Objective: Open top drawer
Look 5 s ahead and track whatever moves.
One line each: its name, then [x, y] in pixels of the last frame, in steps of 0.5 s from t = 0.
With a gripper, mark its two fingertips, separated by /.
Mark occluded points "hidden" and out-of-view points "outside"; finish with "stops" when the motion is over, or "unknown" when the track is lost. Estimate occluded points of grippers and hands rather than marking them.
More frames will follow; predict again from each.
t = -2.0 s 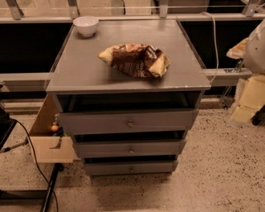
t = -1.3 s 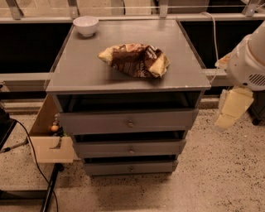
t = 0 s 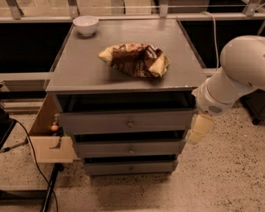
robot gripper: [192, 92]/[189, 142] [191, 96]/[189, 146] [187, 101]/[186, 150] [183, 107]/[181, 154] [181, 108]/[178, 155] [177, 106]/[176, 153] [173, 105]/[173, 151] [170, 104]/[172, 149] [167, 104]/[170, 148] [167, 102]/[169, 146] [167, 101]/[169, 143]

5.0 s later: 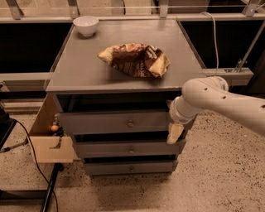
gray wooden drawer with knob: [129, 113] [129, 114] [129, 114] [129, 114] [129, 116] [129, 117] [129, 118] [129, 119] [129, 121] [129, 124] [129, 125]
robot gripper: [167, 101]/[169, 143] [168, 103]/[170, 144] [169, 104]/[171, 145] [171, 106]/[173, 147] [173, 109]/[176, 150] [174, 111]/[177, 152] [174, 111]/[178, 153] [175, 114]/[179, 154] [176, 117]/[182, 157] [178, 124]/[184, 163] [178, 125]/[183, 163]

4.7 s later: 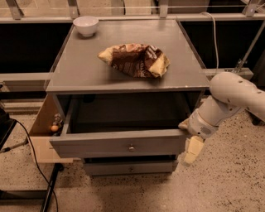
robot gripper: [179, 126]/[185, 165] [178, 123]/[183, 161] [179, 118]/[182, 157] [179, 112]/[179, 153] [176, 108]/[174, 144] [172, 109]/[170, 133] [169, 119]/[169, 121] [168, 119]/[168, 122] [164, 120]/[164, 122] [161, 121]/[161, 123] [160, 122]/[160, 125]

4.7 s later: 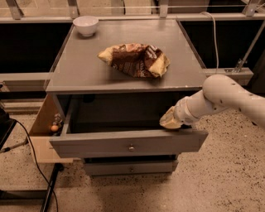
gray wooden drawer with knob: [129, 125] [129, 126] [129, 127] [129, 128] [129, 130] [130, 132] [130, 133] [130, 134] stops
robot gripper: [160, 121]/[160, 124] [159, 123]/[160, 125] [159, 125]/[160, 128] [160, 127]/[160, 130] [161, 131]/[162, 134] [163, 134]/[164, 137] [165, 136]/[165, 139] [166, 137]/[166, 141] [166, 140]/[167, 143] stops

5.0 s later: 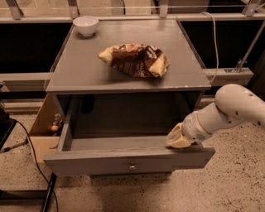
robot gripper: [166, 139]/[166, 143] [163, 133]/[164, 136] [162, 130]/[162, 133] [161, 129]/[161, 132] [162, 132]/[162, 135] [164, 137]/[164, 141] [166, 141]/[166, 146] [167, 145]/[167, 149] [164, 143]/[165, 147] [159, 136]/[159, 140] [154, 128]/[155, 131]

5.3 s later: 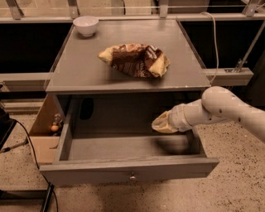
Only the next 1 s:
robot gripper: [152, 124]/[152, 127] [154, 119]/[154, 132] [158, 105]/[159, 148]

